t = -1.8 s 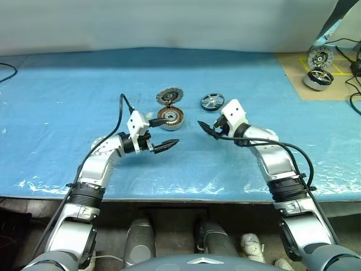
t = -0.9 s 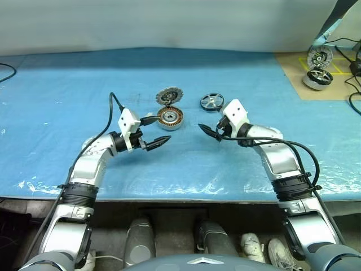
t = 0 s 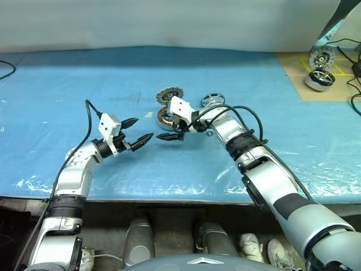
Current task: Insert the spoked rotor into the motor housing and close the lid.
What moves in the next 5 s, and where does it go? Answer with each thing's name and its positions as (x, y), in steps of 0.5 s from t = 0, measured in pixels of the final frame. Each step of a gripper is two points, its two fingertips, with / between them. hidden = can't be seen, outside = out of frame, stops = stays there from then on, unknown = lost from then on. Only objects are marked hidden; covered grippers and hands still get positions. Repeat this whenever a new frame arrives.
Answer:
motor housing with copper coils and attached lid: (170, 113) (170, 113) (170, 113) (177, 124) (185, 134) (183, 134) (183, 132) (185, 133) stops
left gripper: (139, 119)/(153, 133) (140, 119)/(156, 134) (144, 121)/(159, 137) (146, 123)/(160, 138) (148, 125)/(162, 140) (151, 124)/(165, 139) (152, 123)/(166, 138) (153, 123)/(166, 138) (165, 127)/(176, 147) (170, 130)/(180, 150) (171, 130)/(179, 150)
right gripper: (156, 137)/(165, 115) (162, 136)/(172, 115) (168, 134)/(173, 119) (177, 142)/(180, 129) (186, 149)/(186, 139) (182, 150)/(183, 138) (180, 149)/(183, 134) (195, 151)/(200, 132) (206, 142)/(220, 131) (206, 138)/(221, 131) (209, 137)/(215, 133)

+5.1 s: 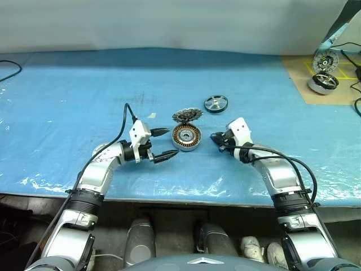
small metal washer: (213, 135) (195, 135) (185, 135) stops
right gripper: (210, 137)/(214, 134) (194, 137)/(196, 133) (185, 137)/(185, 133) (183, 136)/(184, 132) (183, 136)/(184, 132) (183, 136)/(184, 132) (181, 141)/(190, 128) (183, 136)/(184, 132) (183, 134)/(185, 130) stops

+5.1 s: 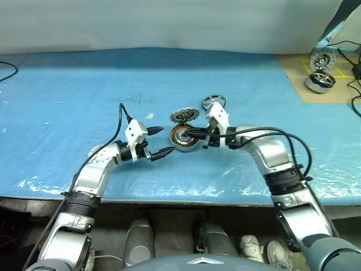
spoked rotor with black rim: (214, 104) (214, 104) (214, 104) (213, 107) (212, 111) (214, 113) (216, 109) (217, 104) (218, 104) (220, 105) (222, 105)
right gripper: (184, 133)/(186, 130) (197, 117)/(200, 113) (207, 99)/(211, 94) (204, 106)/(209, 101) (202, 112)/(207, 107) (203, 115)/(207, 110) (205, 110)/(209, 104) (206, 104)/(212, 99) (208, 103)/(214, 96) (210, 106)/(215, 98) (211, 110)/(216, 100)

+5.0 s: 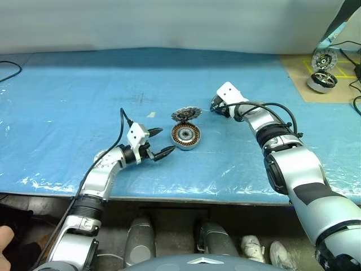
spoked rotor with black rim: (222, 105) (221, 105) (217, 106) (213, 111) (212, 119) (212, 121) (213, 123) stops
right gripper: (211, 110)/(216, 100) (212, 110)/(216, 103) (211, 112)/(215, 107) (208, 121)/(213, 113) (207, 132)/(214, 121) (209, 128)/(214, 119) (210, 124)/(215, 117) (212, 126)/(216, 120) (212, 126)/(215, 121) (208, 126)/(213, 121) (211, 123)/(214, 120)

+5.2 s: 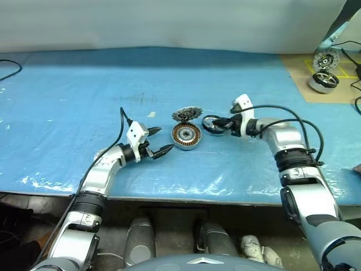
spoked rotor with black rim: (214, 125) (224, 118) (213, 86) (202, 75) (193, 83) (188, 89) (186, 91) (186, 89) (185, 90) stops
left gripper: (162, 128)/(174, 145) (164, 119)/(177, 134) (176, 97)/(191, 113) (184, 82)/(201, 98) (181, 81)/(197, 94) (177, 84)/(192, 98) (175, 86)/(190, 102) (172, 91)/(188, 107) (172, 95)/(186, 109) (174, 93)/(186, 106) (176, 89)/(189, 103)
right gripper: (212, 123)/(215, 120) (222, 117)/(224, 114) (213, 88)/(215, 82) (203, 77)/(206, 71) (194, 85)/(197, 79) (189, 91)/(192, 85) (187, 92)/(189, 86) stops

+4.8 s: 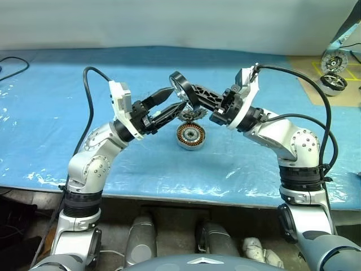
spoked rotor with black rim: (184, 91) (184, 95) (186, 93) (188, 91) (190, 89) (189, 105) (188, 121) (188, 128) (188, 127) (191, 129) (192, 134)
left gripper: (175, 88)/(188, 101) (178, 90)/(191, 106) (181, 92)/(189, 101) (182, 90)/(190, 98) (185, 88)/(192, 96) (185, 102)/(190, 110) (186, 117)/(188, 125) (187, 123)/(188, 131) (187, 122)/(187, 130) (185, 121)/(188, 134) (181, 117)/(184, 133)
right gripper: (186, 92)/(188, 86) (186, 95)/(188, 89) (188, 94)/(190, 88) (190, 92)/(192, 85) (195, 89)/(198, 81) (200, 95)/(202, 88) (206, 100)/(206, 96) (208, 105)/(207, 102) (207, 106)/(207, 104) stops

